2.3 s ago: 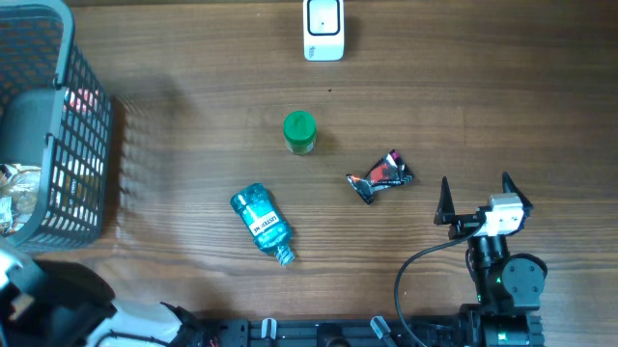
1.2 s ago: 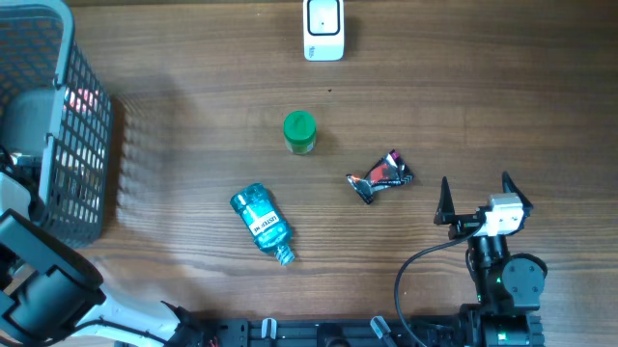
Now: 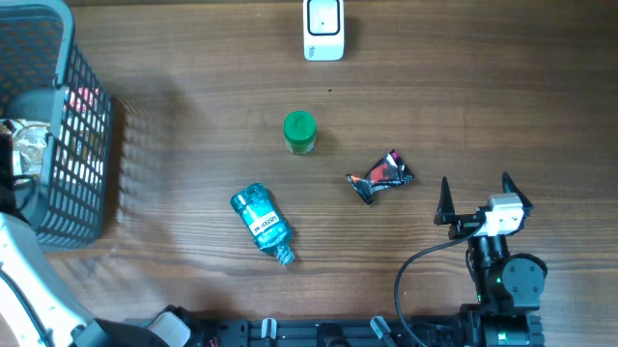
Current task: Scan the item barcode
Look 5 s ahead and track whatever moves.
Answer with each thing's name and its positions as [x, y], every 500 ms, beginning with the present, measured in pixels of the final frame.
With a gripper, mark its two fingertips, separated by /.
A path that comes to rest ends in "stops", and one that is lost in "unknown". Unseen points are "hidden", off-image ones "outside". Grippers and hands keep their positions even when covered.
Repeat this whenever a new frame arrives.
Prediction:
beige and brown snack pouch: [27, 152] [27, 152] [29, 148] [29, 144] [31, 135] [33, 128] [33, 128] [33, 128] [31, 121] [28, 114] [9, 102]
small red and white packet: [82, 99] [82, 99] [80, 97] [77, 94] [70, 90] [63, 87] [63, 87] [63, 87] [62, 86] [57, 83] [77, 99]
left gripper: [4, 137]/[14, 141] [17, 134]/[38, 136] [27, 125]/[50, 127] [27, 119]/[51, 121] [18, 121]/[39, 123] [10, 124]/[27, 126] [11, 115]/[30, 117] [19, 109]/[40, 111] [26, 113]/[45, 115] [14, 116]/[29, 118] outside

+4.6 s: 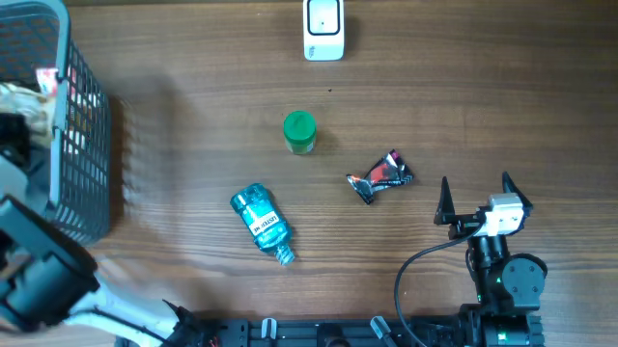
beige and brown snack pouch: [27, 114] [4, 99] [164, 108] [281, 140] [333, 207] [336, 234] stops
small red and white packet: [56, 82] [82, 103] [82, 103] [82, 103] [82, 103] [82, 103] [82, 103] [82, 103] [82, 104] [82, 106] [81, 111]
left gripper: [10, 116]/[24, 118] outside outside [264, 116]/[261, 130] [337, 174]/[333, 186] [322, 119]/[317, 153] outside [44, 67]/[44, 104] [56, 71]/[57, 98] [70, 94]/[68, 118] [71, 99]/[69, 120]

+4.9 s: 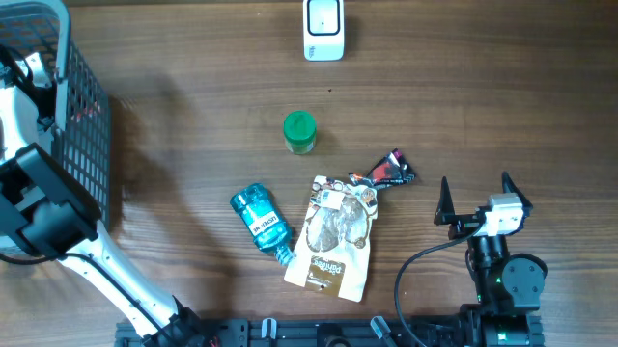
small red and white packet: [82, 110] [78, 113] [74, 116] [64, 115] [57, 123] [72, 141] [74, 144] [76, 150] [45, 111] [158, 74] [309, 136]
left gripper: [71, 98]/[70, 120] [69, 102]/[67, 122] [67, 105]/[65, 124] [61, 104]/[57, 122] [29, 83]/[20, 125] [37, 98]/[28, 143] [60, 123]/[53, 153] [70, 137]/[63, 158] [39, 99]/[34, 121] [155, 60]/[153, 90] [314, 129]/[304, 143]

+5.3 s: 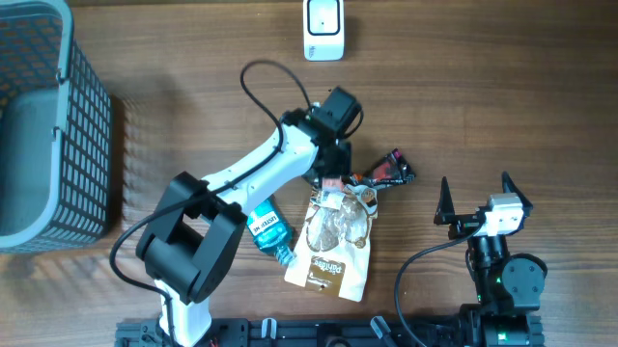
small red and white packet: [332, 180] [343, 189] [341, 186] [341, 186] [341, 186] [341, 186] [340, 187] [338, 188] [338, 188] [332, 186] [309, 173]
left gripper: [342, 179]/[323, 179] [350, 140]/[333, 159] [236, 65]/[246, 107] [141, 48]/[169, 88] [140, 35]/[173, 76] [143, 34]/[176, 74] [143, 34]/[176, 74] [143, 34]/[176, 74] [143, 34]/[176, 74] [143, 34]/[176, 75] [146, 40]/[178, 81]
right gripper: [444, 177]/[505, 173] [462, 175]/[523, 177] [462, 179]/[467, 162] [418, 199]/[370, 154] [379, 209]/[331, 152] [369, 203]/[325, 144] [361, 205]/[324, 150] [353, 206]/[323, 155] [349, 204]/[322, 162] [342, 196]/[319, 170] [317, 180]/[306, 162]

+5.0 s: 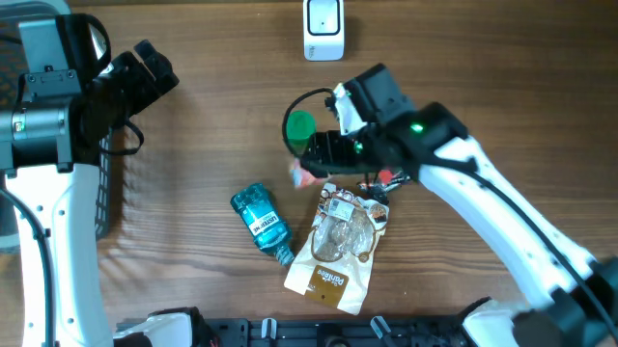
small red and white packet: [307, 173] [282, 195] [284, 195] [284, 195] [282, 196] [280, 196] [280, 196] [291, 197] [308, 197] [326, 197] [332, 190]
right gripper: [315, 179]/[305, 162] [307, 192]/[293, 173] [294, 194]/[282, 174] [283, 204]/[271, 181] [277, 212]/[267, 188] [273, 208]/[268, 183] [275, 208]/[269, 184] [286, 212]/[286, 183] [304, 220]/[314, 181] [322, 228]/[342, 180] [328, 221]/[352, 172]

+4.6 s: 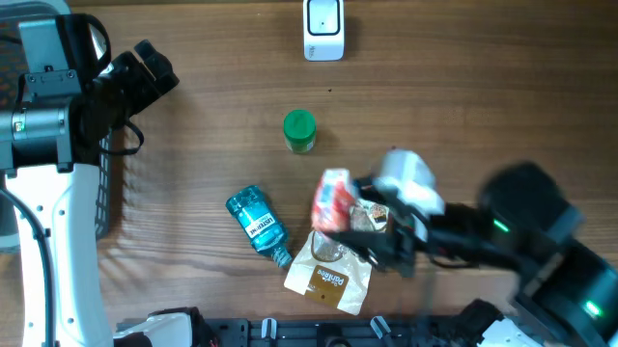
small red and white packet: [332, 200] [332, 187] [331, 161] [328, 82] [324, 3] [322, 4] [320, 6] [315, 8] [311, 10] [307, 13] [347, 6]
right gripper: [326, 233]/[351, 183] [329, 218]/[353, 169] [330, 189]/[351, 144] [331, 105]/[339, 72] [332, 21]/[326, 0] [327, 22]/[325, 0] [323, 23]/[324, 0] [318, 26]/[321, 1] [314, 28]/[317, 2] [309, 31]/[313, 3] [354, 23]/[353, 0]

